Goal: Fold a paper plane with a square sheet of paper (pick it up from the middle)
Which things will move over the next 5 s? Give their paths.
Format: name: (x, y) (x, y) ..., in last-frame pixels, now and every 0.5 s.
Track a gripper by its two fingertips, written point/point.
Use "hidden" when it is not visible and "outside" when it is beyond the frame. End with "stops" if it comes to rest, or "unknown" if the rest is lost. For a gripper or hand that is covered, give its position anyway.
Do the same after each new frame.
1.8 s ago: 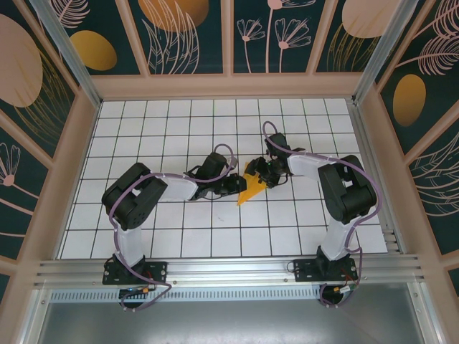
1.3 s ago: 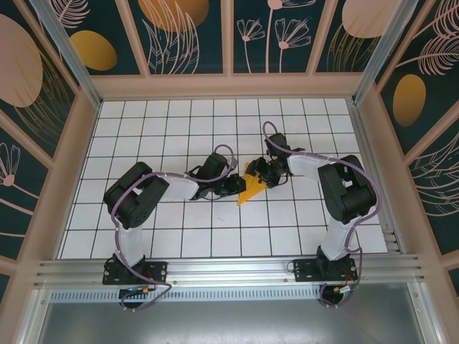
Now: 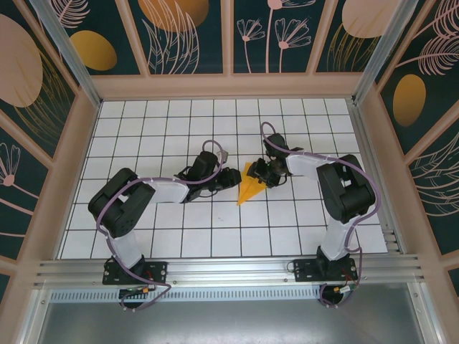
robot's left gripper: (238, 179)/(242, 178) (241, 182)/(244, 181) (246, 183)/(249, 182) (248, 186)/(251, 185) (245, 187)/(248, 186) (245, 188)/(247, 187) stops
robot's right gripper: (251, 179)/(261, 184) (253, 180)/(261, 185) (253, 180)/(261, 185) (253, 179)/(261, 185) (253, 179)/(261, 184) (253, 179)/(261, 185) (253, 179)/(261, 184) (252, 177)/(260, 182) (253, 164)/(257, 166) (250, 181)/(250, 181) (251, 180)/(251, 180)

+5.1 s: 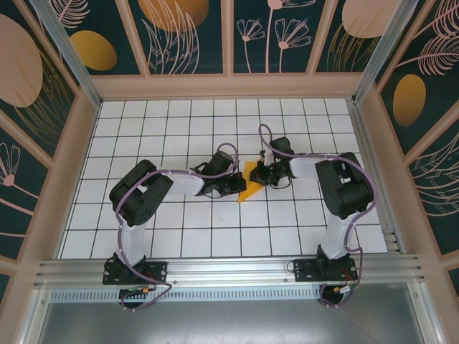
robot's left gripper: (244, 188)/(245, 188) (245, 188)/(245, 188) (245, 187)/(245, 187) (245, 187)/(245, 187) (245, 187)/(245, 187) (244, 186)/(247, 185) (247, 182)/(250, 181) (245, 191)/(249, 190) (244, 193)/(248, 192) (244, 196)/(247, 195) (243, 198)/(246, 198)
robot's right gripper: (251, 180)/(251, 180) (257, 171)/(257, 171) (264, 162)/(264, 162) (272, 151)/(272, 151) (251, 175)/(251, 175) (250, 178)/(250, 178) stops

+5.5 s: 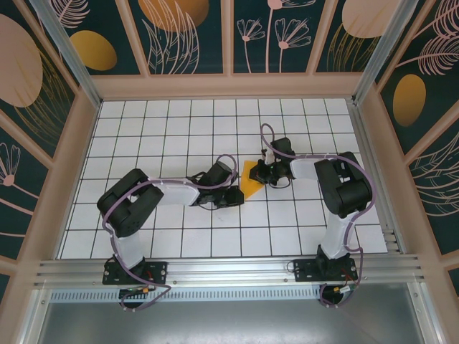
orange folded paper: (253, 178) (251, 176) (243, 173) stops
robot's left gripper: (240, 202)/(243, 202) (234, 195)/(238, 194) (232, 178)/(235, 177) (230, 183)/(232, 182) (229, 186)/(229, 186) (229, 186)/(229, 186) (229, 186)/(229, 186) (229, 187)/(229, 187) (228, 188)/(229, 187) (228, 188)/(228, 188) (226, 177)/(233, 175)
robot's right gripper: (250, 178)/(250, 178) (248, 176)/(248, 176) (242, 172)/(242, 172) (241, 172)/(241, 172) (241, 171)/(241, 171) (231, 174)/(231, 174) (234, 180)/(234, 180) (234, 179)/(234, 179) (248, 167)/(248, 167) (259, 157)/(259, 157) (262, 151)/(270, 156)

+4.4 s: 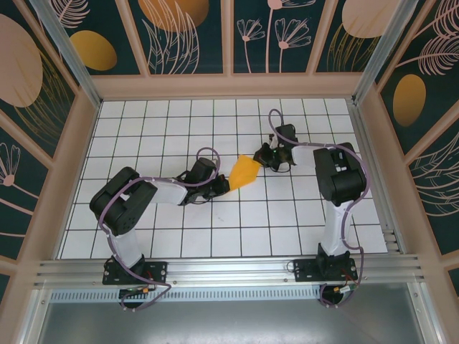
orange folded paper: (242, 173) (242, 175) (241, 176) (242, 176) (245, 168) (248, 160) (250, 153) (250, 152) (250, 146) (246, 144) (245, 145)
robot's left gripper: (228, 188)/(228, 188) (226, 184)/(232, 182) (223, 173)/(233, 172) (230, 178)/(235, 178) (234, 179)/(234, 179) (238, 154)/(238, 154) (241, 155)/(241, 155) (238, 158)/(242, 155) (229, 156)/(237, 150) (236, 156)/(238, 153) (238, 155)/(238, 154)
robot's right gripper: (255, 160)/(255, 160) (265, 151)/(271, 155) (249, 165)/(258, 171) (249, 165)/(258, 172) (251, 164)/(260, 171) (253, 151)/(260, 159) (252, 147)/(255, 152) (251, 147)/(251, 148) (251, 140)/(251, 140) (246, 140)/(246, 140) (245, 142)/(246, 143)

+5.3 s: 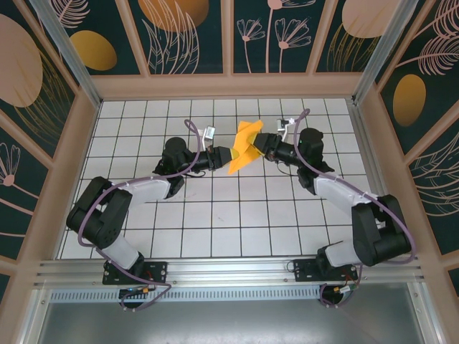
orange folded paper: (245, 145) (231, 144) hidden (195, 161) (195, 161) (195, 161) (194, 161) (196, 166) (214, 175) (217, 177) (217, 177)
robot's left gripper: (238, 154)/(238, 154) (224, 153)/(225, 153) (186, 150)/(189, 150) (193, 166)/(197, 168) (197, 161)/(212, 165) (160, 161)/(183, 154) (148, 174)/(166, 159) (154, 171)/(170, 156) (163, 169)/(179, 156) (167, 171)/(182, 159) (171, 173)/(186, 161)
robot's right gripper: (249, 139)/(252, 143) (267, 138)/(275, 144) (281, 145)/(291, 154) (283, 148)/(293, 158) (277, 150)/(288, 160) (216, 155)/(225, 158) (191, 162)/(194, 163) (194, 171)/(198, 171) (219, 176)/(224, 175) (220, 181)/(224, 180) (221, 179)/(224, 179)

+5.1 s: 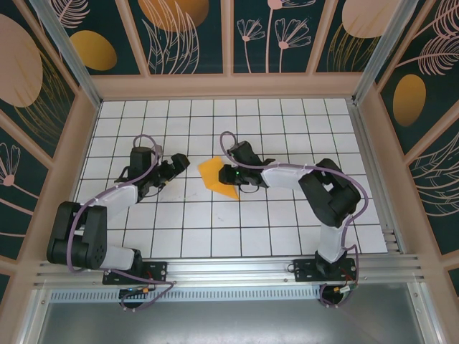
robot's left gripper: (174, 174)/(188, 162) (189, 181)/(202, 169) (202, 188)/(211, 179) (207, 190)/(214, 182) (209, 188)/(216, 181) (211, 186)/(217, 179) (213, 183)/(215, 180) stops
robot's right gripper: (221, 177)/(225, 177) (226, 179)/(229, 180) (228, 178)/(231, 179) (228, 178)/(230, 179) (228, 178)/(230, 179) (228, 178)/(230, 179) (225, 177)/(230, 179) (225, 170)/(236, 170) (224, 188)/(232, 180) (222, 188)/(228, 179) (220, 189)/(224, 181)

